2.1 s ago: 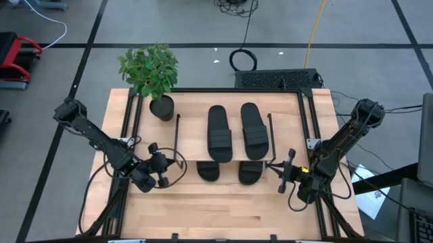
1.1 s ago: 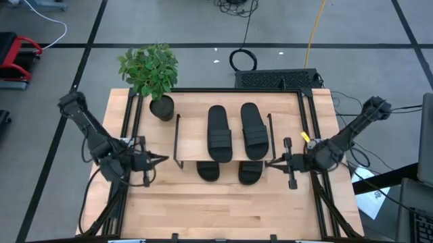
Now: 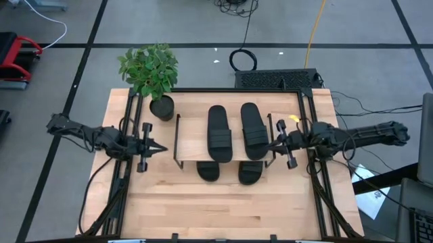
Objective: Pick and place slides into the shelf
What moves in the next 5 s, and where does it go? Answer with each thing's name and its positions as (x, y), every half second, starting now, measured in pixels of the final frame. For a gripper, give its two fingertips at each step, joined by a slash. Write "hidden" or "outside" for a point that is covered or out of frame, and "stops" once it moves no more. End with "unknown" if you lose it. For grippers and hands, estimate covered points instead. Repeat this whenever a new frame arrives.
robot's right gripper: (263, 148)/(263, 148) (271, 147)/(271, 147) (271, 144)/(271, 144) stops

